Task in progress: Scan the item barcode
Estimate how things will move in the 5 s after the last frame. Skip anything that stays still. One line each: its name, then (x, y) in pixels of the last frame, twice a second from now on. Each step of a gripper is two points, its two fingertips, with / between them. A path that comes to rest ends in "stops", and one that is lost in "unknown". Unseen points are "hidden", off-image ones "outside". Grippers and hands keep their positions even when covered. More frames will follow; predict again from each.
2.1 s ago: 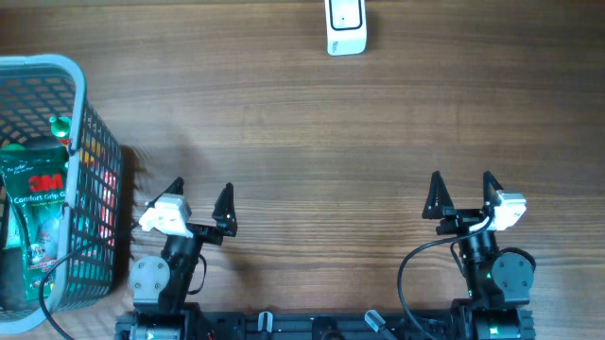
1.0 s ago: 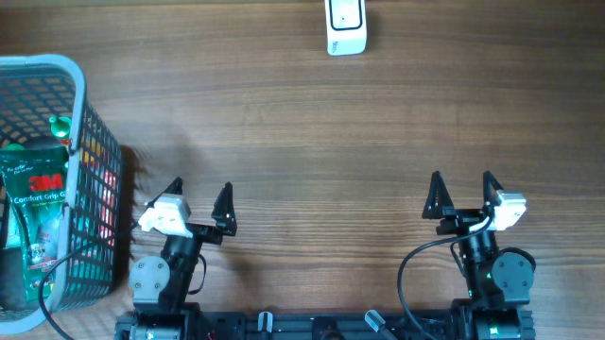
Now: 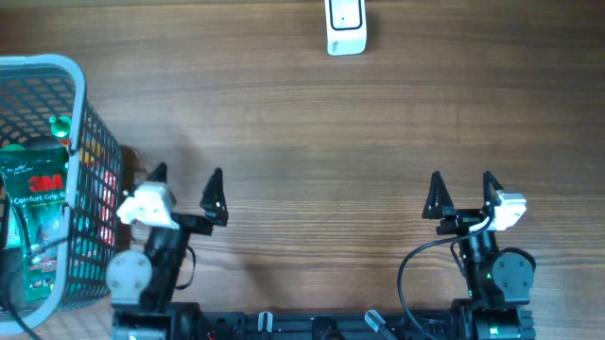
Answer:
red sauce bottle with green cap: (79, 144) hidden hidden hidden (95, 142) (175, 136) (255, 129) (294, 130) (306, 137) stops
robot's left gripper: (166, 163)/(217, 169) (85, 84)/(152, 69) outside (42, 146)/(65, 102) (68, 142)/(81, 122) outside (205, 75)/(226, 73) (294, 105)/(312, 112) (289, 117)/(330, 131) (31, 93)/(96, 61) outside/(1, 172)

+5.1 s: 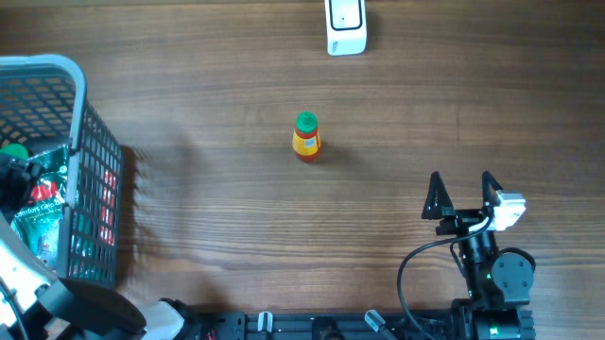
green 3M gloves pack: (37, 227) (40, 225) hidden hidden hidden hidden (251, 118) (244, 164) (257, 164) stops
robot's left gripper: (2, 233)/(28, 181) (45, 202)/(80, 166) (56, 203)/(99, 177) (52, 217)/(52, 217) outside (97, 75)/(97, 75) (242, 108)/(242, 108) (250, 139)/(250, 139) (209, 119)/(244, 106) outside (57, 236)/(38, 199)

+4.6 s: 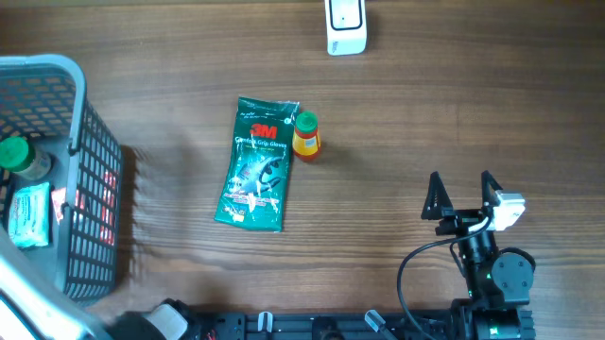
small red and white packet: (67, 203) (69, 200) (132, 180) (194, 161) (257, 141) (284, 177) (300, 199) stops
robot's left gripper: outside (73, 233)/(55, 199) (63, 215)/(62, 213) (53, 136)/(53, 134) (240, 138)/(241, 136) (276, 179)/(299, 173) (295, 186)/(295, 186) (285, 199)/(296, 199) (100, 129)/(147, 85) outside (13, 257)/(9, 210)

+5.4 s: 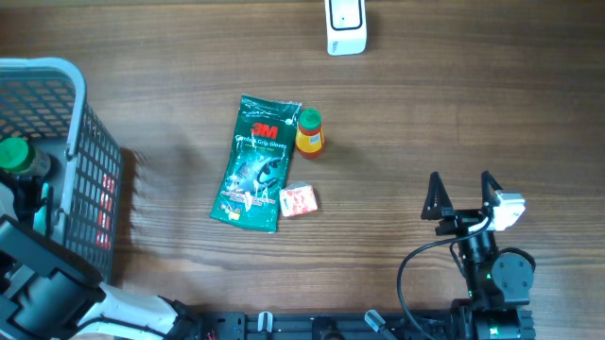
teal wipes pack: (30, 212) (39, 193) (52, 163) (83, 97) (320, 132) (375, 149) (374, 147) (381, 141) stops
red stick sachet: (105, 212) (106, 212) (109, 212) (117, 210) stops
grey plastic basket: (37, 194) (39, 194) (42, 195) (50, 195) stops
robot's left gripper: (23, 244)/(31, 200) (39, 239)/(43, 213) (34, 195)/(34, 194) (89, 114)/(90, 113) (339, 118)/(340, 119) (357, 156)/(358, 156) (350, 121)/(388, 137) (88, 76)/(156, 41) outside outside/(33, 138) (6, 165)/(49, 138)

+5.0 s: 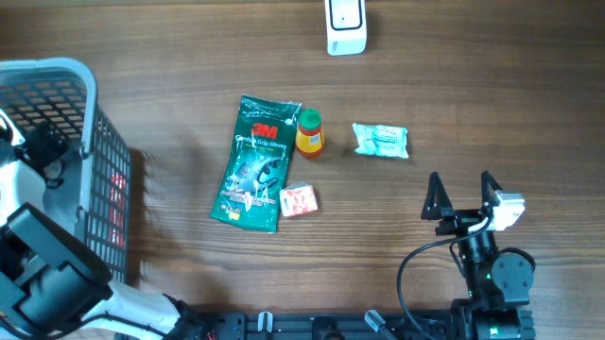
jar with green lid: (36, 161) (37, 160) hidden (256, 111) (353, 159) (348, 171) stops
red stick sachet: (117, 210) (117, 210) (117, 210) (117, 210) (117, 210) (117, 210) (117, 210) (117, 210) (117, 210) (117, 210) (105, 221)
robot's left gripper: (6, 165)/(49, 138) (9, 155)/(40, 136) outside (282, 68)/(316, 90) (354, 145)/(374, 169) (353, 92)/(388, 131) (182, 96)/(240, 92) outside (85, 203)/(44, 177) (104, 194)/(104, 194) (114, 215)/(114, 215)

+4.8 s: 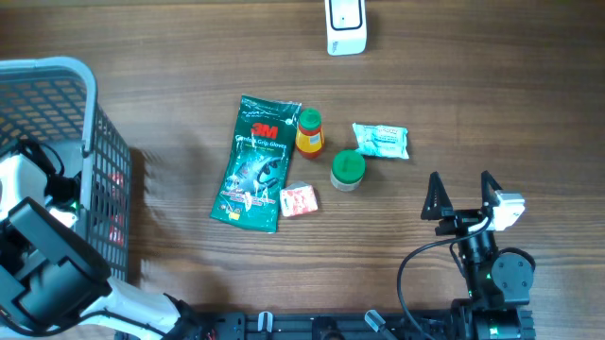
red stick sachet: (117, 210) (90, 228) (78, 214) (81, 214) (83, 220) (33, 159) (162, 103) (217, 116) (242, 145) (268, 174) (268, 174)
robot's left gripper: (121, 210)/(121, 210) (73, 229)/(73, 229) (56, 225)/(75, 181) (60, 225)/(99, 194) (78, 228)/(78, 228) outside (173, 68)/(173, 68) (268, 142)/(268, 142) (252, 176)/(286, 151) (165, 150)/(222, 136) (129, 214)/(190, 201)

